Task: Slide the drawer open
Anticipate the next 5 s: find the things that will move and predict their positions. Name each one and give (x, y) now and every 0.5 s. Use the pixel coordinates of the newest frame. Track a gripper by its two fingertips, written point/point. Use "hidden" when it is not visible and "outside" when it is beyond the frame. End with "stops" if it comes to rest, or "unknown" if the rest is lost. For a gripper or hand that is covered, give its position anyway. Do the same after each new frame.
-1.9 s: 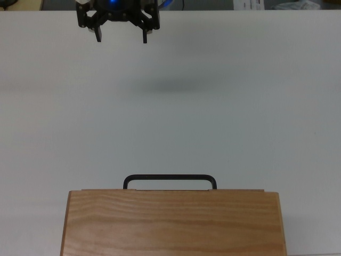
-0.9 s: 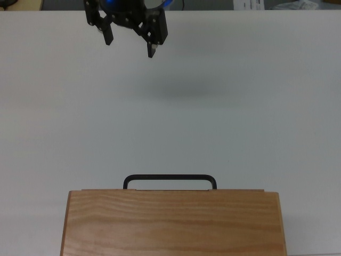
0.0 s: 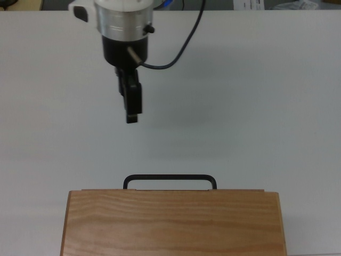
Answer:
wooden drawer with black handle: (173, 255) (173, 255) (173, 255) (173, 251) (173, 245) (173, 238) (173, 236) (173, 236) (173, 236) (173, 236) (173, 233)
gripper: (121, 92)/(127, 120) (142, 117)/(150, 142) (147, 150)/(156, 174) (155, 167)/(162, 185) (168, 174)/(170, 180) (168, 168)/(169, 173) (149, 153)/(148, 158) (152, 133)/(152, 138) (146, 138)/(145, 143) (148, 147)/(148, 162) (162, 155)/(163, 168)

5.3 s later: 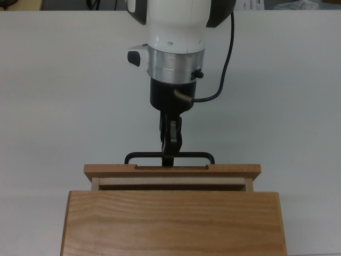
wooden drawer with black handle: (173, 231) (173, 224) (173, 200) (172, 178) (172, 156) (172, 141) (172, 144) (172, 150) stops
gripper: (164, 160)/(164, 165) (165, 156)/(165, 161) (165, 130)/(165, 134) (164, 105)/(164, 109) (159, 92)/(159, 96) (159, 80)/(159, 84) (160, 73)/(161, 83) (160, 61)/(164, 85) (157, 43)/(179, 66) (144, 32)/(182, 45) (130, 26)/(170, 32)

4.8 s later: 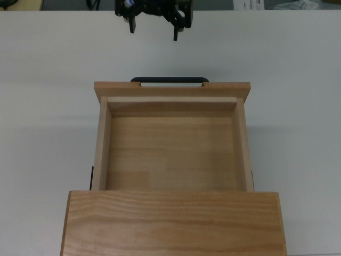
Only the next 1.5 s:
gripper: (134, 31)/(173, 39) (129, 19)/(170, 24) (128, 16)/(169, 22) (127, 9)/(169, 14)

